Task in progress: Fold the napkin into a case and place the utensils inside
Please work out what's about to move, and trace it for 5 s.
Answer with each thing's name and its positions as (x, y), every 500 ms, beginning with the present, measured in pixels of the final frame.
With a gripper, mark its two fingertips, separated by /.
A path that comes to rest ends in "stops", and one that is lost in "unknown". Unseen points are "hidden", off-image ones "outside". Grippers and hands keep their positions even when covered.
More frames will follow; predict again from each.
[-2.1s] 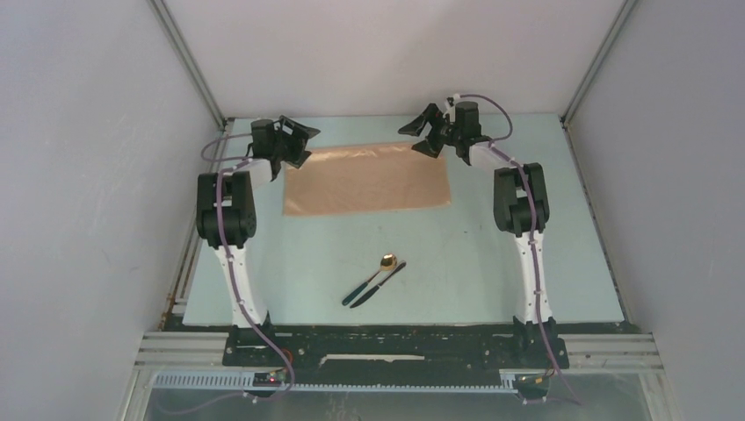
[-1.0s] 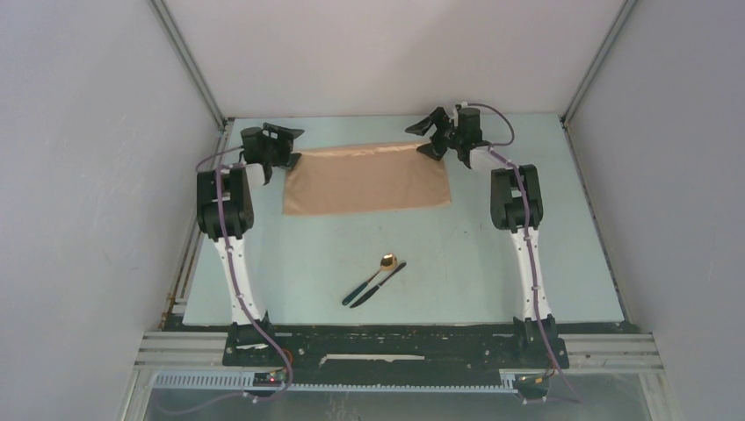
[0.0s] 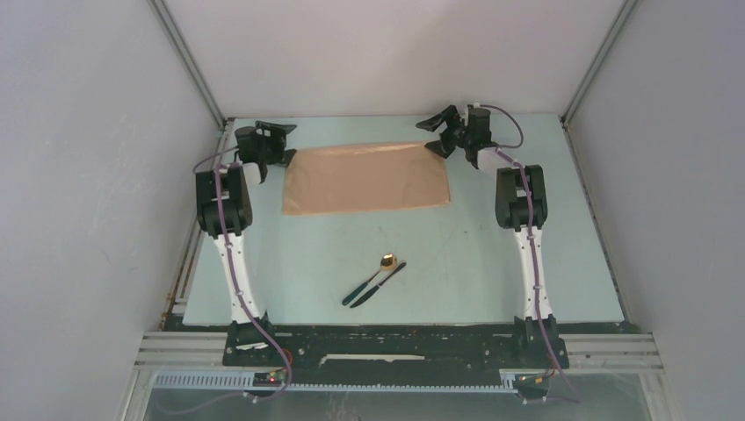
robot's left gripper: (294, 149)/(294, 126) (285, 145)/(289, 123) (323, 116)/(332, 97) (350, 144)/(355, 124) (337, 143)/(341, 122) (321, 131)/(329, 107) (315, 199)/(335, 182) (301, 203)/(326, 192) stops
robot's right gripper: (420, 126)/(427, 144) (431, 121)/(438, 139) (401, 112)/(411, 127) (388, 127)/(398, 142) (395, 128)/(405, 144) (431, 131)/(453, 142) (452, 189)/(469, 198) (441, 194)/(456, 201) (445, 197)/(457, 200) stops

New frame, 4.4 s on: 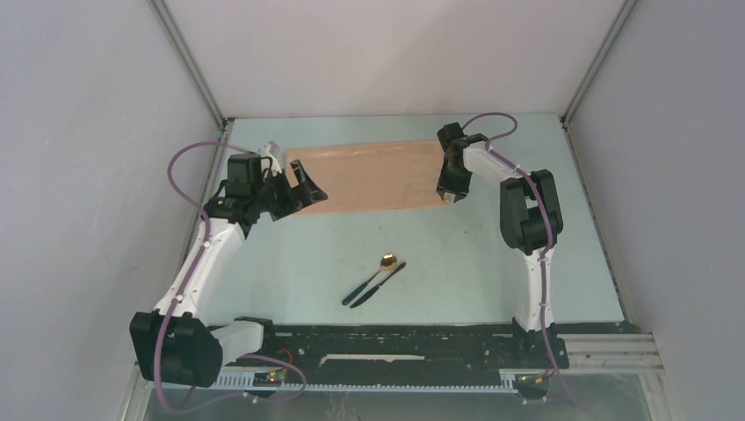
peach napkin: (367, 178) (367, 178) (367, 178) (369, 180) (386, 192) stops
robot's left gripper: (300, 207)/(325, 196) (298, 206)/(323, 195) (298, 206)/(323, 194) (297, 206)/(321, 194) (297, 209)/(322, 197) (297, 209)/(322, 197) (304, 236)/(311, 232) (307, 234)/(314, 230) (313, 235)/(314, 234) (309, 220)/(309, 220) (306, 221)/(306, 221)
robot's right gripper: (446, 198)/(456, 200) (446, 199)/(454, 202) (449, 201)/(449, 201) (452, 207)/(452, 207) (476, 225)/(476, 225) (473, 218)/(474, 218) (469, 210)/(490, 214) (470, 207)/(491, 212) (468, 206)/(489, 211) (466, 206)/(487, 211) (464, 211)/(481, 216)

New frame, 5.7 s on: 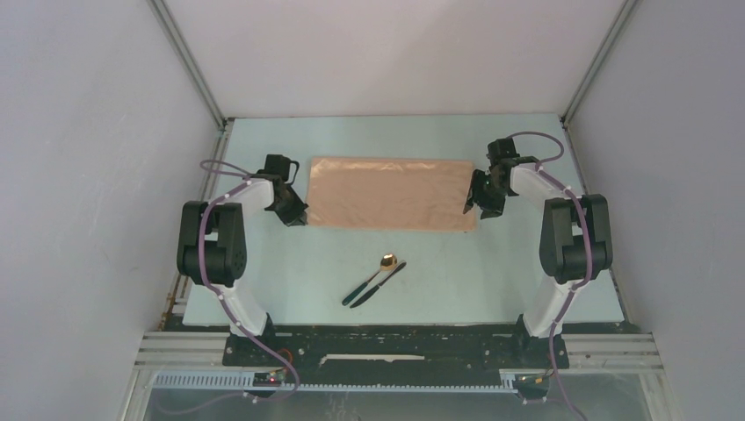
peach napkin: (391, 194) (391, 194) (391, 193) (391, 193) (391, 193) (390, 193) (390, 193) (390, 194) (391, 194) (382, 194) (365, 193)
robot's left gripper: (305, 222)/(305, 222) (305, 222)/(305, 222) (303, 221)/(303, 221) (303, 217)/(304, 217) (294, 219)/(304, 211) (295, 211)/(308, 202) (293, 212)/(305, 204) (288, 212)/(301, 202) (291, 214)/(304, 204) (290, 209)/(302, 199) (279, 206)/(292, 196)
robot's right gripper: (465, 212)/(480, 217) (464, 212)/(479, 217) (461, 213)/(477, 218) (461, 213)/(476, 218) (462, 209)/(486, 216) (462, 197)/(480, 200) (460, 199)/(474, 200) (463, 199)/(463, 199) (465, 199)/(465, 199) (439, 181)/(439, 181) (368, 179)/(368, 179)

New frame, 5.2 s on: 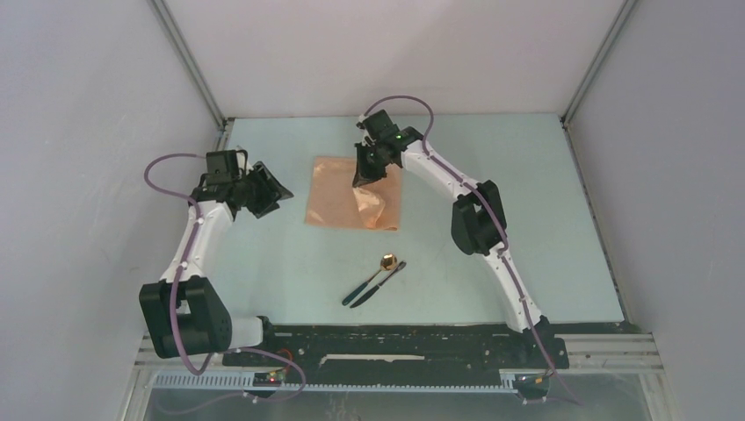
robot's left gripper: (278, 205)/(290, 194) (277, 206)/(289, 196) (277, 206)/(288, 196) (276, 206)/(288, 195) (273, 207)/(287, 193) (286, 212)/(301, 198) (299, 205)/(315, 195) (292, 202)/(308, 192) (285, 215)/(303, 203) (290, 214)/(307, 201) (292, 213)/(308, 201)
robot's right gripper: (356, 185)/(356, 185) (340, 188)/(340, 188) (325, 187)/(325, 187) (322, 188)/(322, 188) (312, 177)/(328, 185) (341, 162)/(359, 168) (346, 174)/(362, 183) (325, 167)/(337, 174) (295, 139)/(310, 147) (391, 189)/(409, 202) (379, 216)/(391, 225)

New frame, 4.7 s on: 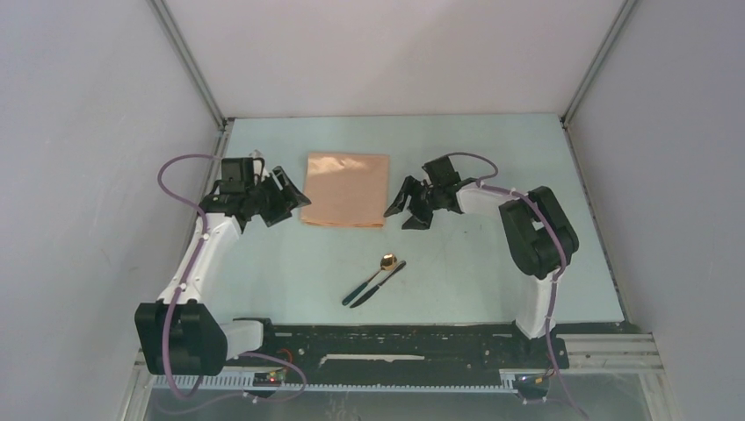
peach napkin: (346, 190) (346, 190) (355, 191) (395, 189) (409, 178) (409, 178) (411, 182) (414, 192) stops
robot's left gripper: (291, 213)/(308, 201) (292, 213)/(308, 201) (294, 212)/(311, 200) (326, 191)/(342, 179) (344, 171)/(361, 161) (361, 183)/(371, 178) (368, 195)/(369, 194) (376, 223)/(390, 212) (372, 222)/(381, 216) (380, 223)/(382, 221) (378, 228)/(384, 224)
robot's right gripper: (386, 214)/(402, 226) (377, 217)/(386, 223) (393, 220)/(393, 220) (444, 186)/(444, 186) (466, 138)/(485, 147) (432, 190)/(450, 203) (437, 204)/(453, 217) (449, 210)/(465, 221) (457, 213)/(468, 220) stops

